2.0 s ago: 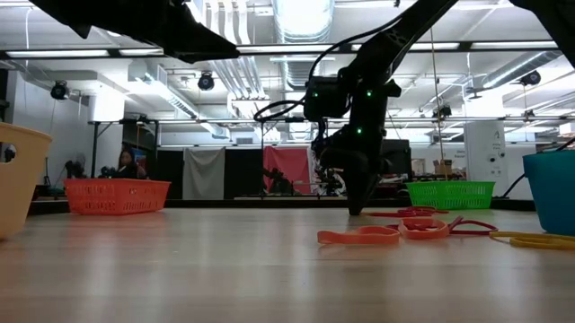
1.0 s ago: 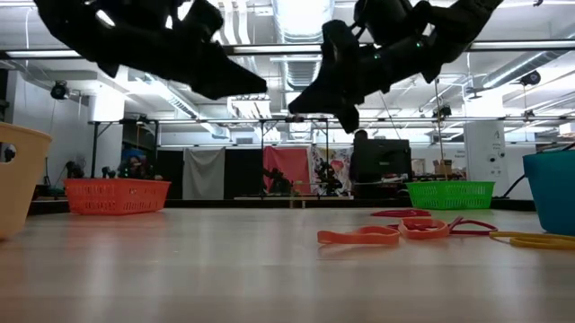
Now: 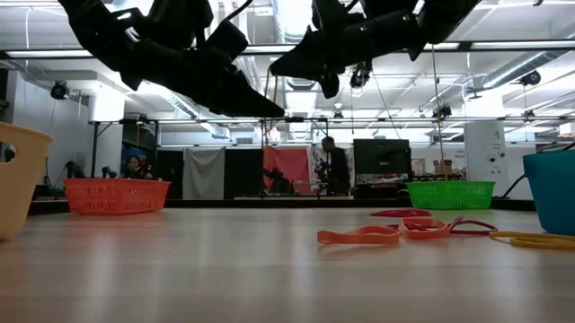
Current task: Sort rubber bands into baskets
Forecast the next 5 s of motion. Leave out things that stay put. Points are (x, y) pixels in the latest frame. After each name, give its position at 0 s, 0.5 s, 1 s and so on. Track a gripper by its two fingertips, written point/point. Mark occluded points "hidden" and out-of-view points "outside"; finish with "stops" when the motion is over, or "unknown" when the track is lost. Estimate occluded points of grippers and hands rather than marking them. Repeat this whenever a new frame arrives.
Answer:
tan rubber band: (269, 104) (261, 115) (248, 71) (251, 77) (260, 93) (348, 95) (484, 85) (564, 100) hidden hidden hidden
robot's left gripper: (282, 113)/(282, 113) (275, 92)/(275, 92) (262, 48)/(262, 48) (269, 52)/(269, 52) (258, 70)/(259, 63) (239, 68)/(241, 61) (235, 69)/(238, 66) (234, 70)/(237, 67) (239, 79)/(242, 77) stops
robot's right gripper: (270, 70)/(270, 70) (280, 78)/(283, 83) (265, 97)/(269, 105) (228, 92)/(234, 99) (240, 99)/(240, 99) (355, 67)/(355, 67) (540, 20)/(540, 20) outside outside outside (557, 125)/(552, 127)

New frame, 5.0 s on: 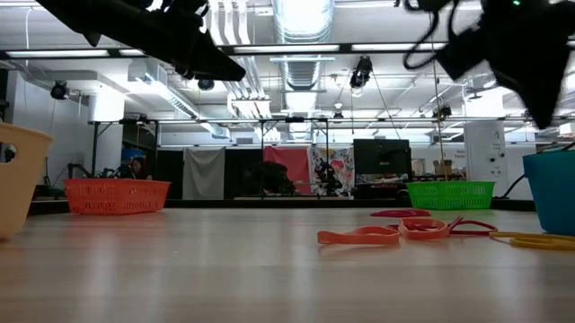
thin red rubber band: (401, 214) (401, 214) (401, 214) (401, 214) (398, 214) (362, 198) (324, 157) (291, 114) (277, 86) (265, 83) (257, 90)
robot's left gripper: (241, 77)/(244, 74) (217, 85)/(211, 78) (205, 76)/(198, 68) (198, 31)/(189, 18) (202, 43)/(194, 33) (204, 58)/(197, 46) (215, 53)/(210, 40) (238, 69)/(238, 50) (262, 70)/(255, 47) (279, 86)/(284, 66) (290, 79)/(290, 71)
robot's right gripper: (557, 125)/(552, 127) (401, 118)/(404, 121) (385, 189)/(392, 187) (387, 223)/(393, 219) (374, 224)/(374, 224) (338, 183)/(338, 183) (293, 111)/(293, 111) (275, 71)/(275, 71) (263, 31)/(263, 31) (261, 25)/(261, 25) (264, 42)/(264, 42)

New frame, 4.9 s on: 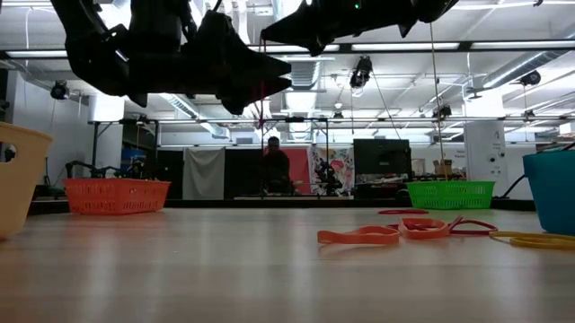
thin red rubber band: (262, 91) (237, 88) (211, 85) (160, 141) (132, 176) hidden hidden hidden hidden hidden hidden
robot's left gripper: (290, 82)/(290, 69) (282, 69)/(282, 69) (242, 68)/(242, 68) (166, 145)/(166, 145) (143, 167)/(143, 167) (132, 172)/(136, 175) (167, 146)/(173, 149) (207, 98)/(205, 95) (223, 69)/(216, 61) (216, 56)/(206, 46) (208, 46)/(195, 35)
robot's right gripper: (262, 36)/(262, 36) (271, 59)/(271, 61) (278, 75)/(283, 83) (279, 78)/(283, 86) (282, 87)/(287, 95) (282, 88)/(287, 95) (320, 124)/(329, 129) (360, 142)/(366, 148) (394, 121)/(394, 128) (428, 190)/(427, 192) (423, 215)/(423, 214)

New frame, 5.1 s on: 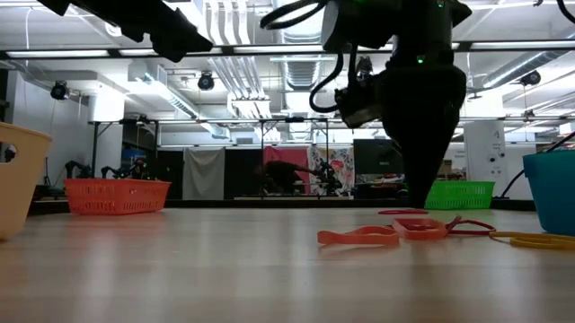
wide orange rubber band: (420, 229) (420, 229) (420, 226) (310, 162) (238, 105) (236, 92) (235, 84) (203, 83) (14, 23) hidden hidden
robot's left gripper: (208, 46)/(194, 34) (203, 52)/(189, 39) (204, 52)/(190, 40) (218, 68)/(205, 56) (238, 87)/(236, 78) (248, 98)/(248, 91) (248, 101)/(248, 101) (221, 103)/(221, 103) outside outside outside
robot's right gripper: (417, 208)/(417, 208) (418, 235)/(418, 234) (415, 223)/(415, 223) (312, 155)/(312, 155) (236, 87)/(236, 87) (231, 77)/(231, 77) (233, 71)/(233, 71) (260, 79)/(261, 79) (269, 81)/(271, 81) (268, 79)/(270, 80) (276, 87)/(277, 87)

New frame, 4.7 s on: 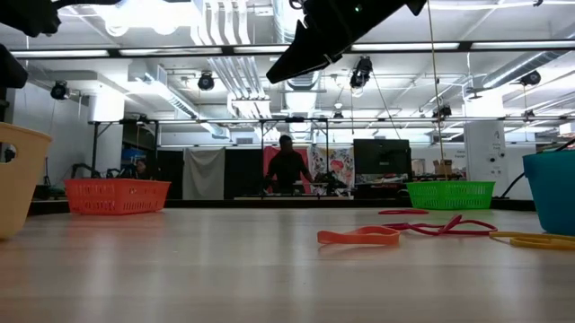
thin red rubber band: (403, 212) (403, 212) (403, 212) (403, 212) (403, 212) (396, 211) (351, 179) (252, 100) (251, 87) (251, 88) (216, 108)
robot's left gripper: outside outside (155, 63)/(141, 64) (201, 77)/(193, 75) (203, 42)/(196, 41) (193, 5)/outside (209, 27)/(202, 19) (216, 78)/(208, 65) (244, 80)/(235, 65) (267, 85)/(265, 82) (239, 69)/(239, 69)
robot's right gripper: (268, 79)/(270, 80) (292, 95)/(292, 96) (370, 137)/(373, 137) (400, 169)/(405, 167) (397, 206)/(401, 203) (398, 220)/(398, 219) (336, 187)/(336, 187) (250, 81)/(250, 81) (241, 58)/(241, 58) (243, 63)/(243, 63) (245, 66)/(246, 72)

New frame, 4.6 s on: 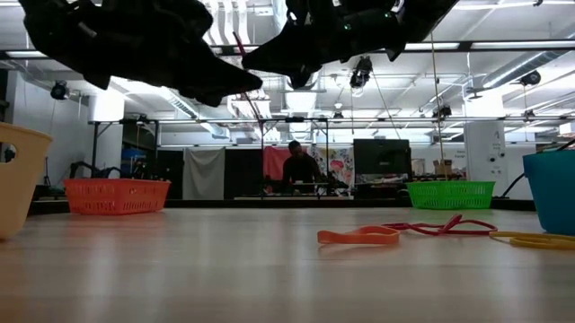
thin red rubber band: (251, 88) (208, 114) (165, 139) (122, 165) hidden hidden hidden hidden hidden hidden hidden
wide orange rubber band: (358, 236) (358, 236) (358, 236) (358, 236) (358, 236) (358, 236) (358, 236) (358, 236) (358, 236) (358, 237) (332, 208)
robot's left gripper: (261, 82)/(261, 82) (234, 68)/(234, 68) (160, 120)/(160, 120) (130, 156)/(130, 156) (125, 171)/(127, 172) (142, 151)/(148, 156) (195, 102)/(196, 103) (201, 72)/(197, 72) (196, 65)/(190, 63) (197, 68)/(190, 66) (203, 71)/(197, 67)
robot's right gripper: (243, 63)/(243, 63) (246, 65)/(248, 74) (257, 96)/(263, 108) (260, 101)/(265, 112) (263, 107)/(269, 118) (288, 122)/(293, 133) (339, 127)/(336, 139) (356, 126)/(346, 136) (366, 173)/(353, 178) (365, 236)/(354, 233) (334, 218)/(333, 218)

